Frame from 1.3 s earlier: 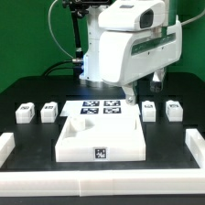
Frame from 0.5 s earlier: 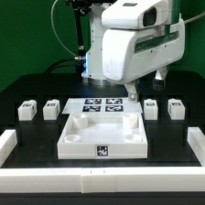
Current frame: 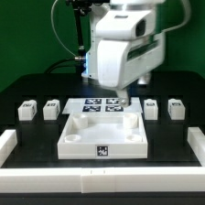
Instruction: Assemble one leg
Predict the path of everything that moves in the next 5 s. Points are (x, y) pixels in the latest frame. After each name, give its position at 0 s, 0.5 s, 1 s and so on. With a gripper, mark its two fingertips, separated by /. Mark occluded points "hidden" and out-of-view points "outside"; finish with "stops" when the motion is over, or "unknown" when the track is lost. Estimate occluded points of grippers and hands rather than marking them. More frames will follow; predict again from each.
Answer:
white square tabletop: (102, 135) (104, 137) (106, 138) (107, 139) (124, 144) (150, 150) (155, 151) stops
gripper: (123, 106)/(135, 95) (107, 127)/(106, 115) (107, 126)/(106, 118) (106, 122)/(106, 121) (110, 124)/(110, 123) (149, 134)/(148, 133) (149, 135)/(149, 133) (151, 141)/(147, 128) (151, 141)/(146, 128) (157, 108)/(162, 98) (158, 106)/(164, 97)

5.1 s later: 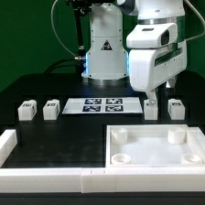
white table leg with tags: (176, 110) (176, 110) (176, 110) (176, 110) (176, 110) (178, 109) (180, 109) (182, 109) (184, 97) (185, 82) (186, 69)
gripper: (158, 106)/(164, 97) (157, 106)/(169, 97) (160, 92)/(190, 88) (160, 93)/(190, 90) (168, 101)/(196, 100) (169, 102)/(197, 102) (170, 108)/(196, 108) (177, 108)/(189, 108) (176, 102)/(188, 101) (178, 80)/(191, 79) (172, 70)/(188, 68)

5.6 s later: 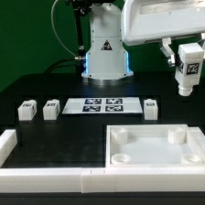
white table leg with tags: (189, 68) (190, 88) (192, 107) (194, 126) (193, 134) (193, 140) stops
gripper: (179, 65)/(196, 63) (186, 73)/outside (183, 93)/(201, 90) (184, 117)/(201, 114) (182, 127)/(199, 124) (182, 137)/(200, 134) (173, 139)/outside (172, 132)/outside (172, 114)/outside (177, 129)/outside (180, 132)/outside

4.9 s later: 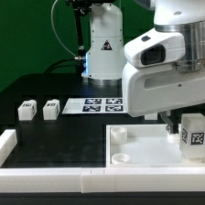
gripper: (176, 133)/outside (182, 130)/(202, 129) (193, 128)/(203, 135) (190, 127)/outside (179, 130)/outside (179, 135)/outside (187, 133)/(203, 137) (196, 133)/(203, 141) (184, 130)/outside (178, 135)/outside (186, 135)/outside

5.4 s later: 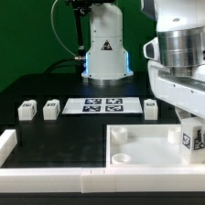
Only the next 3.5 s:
gripper: (191, 134)/(203, 140) (195, 134)/(203, 141) (179, 133)/outside (171, 139)/outside (184, 136)/(203, 138) (188, 133)/(197, 140) (190, 132)/(189, 140) (191, 129)/(189, 143)

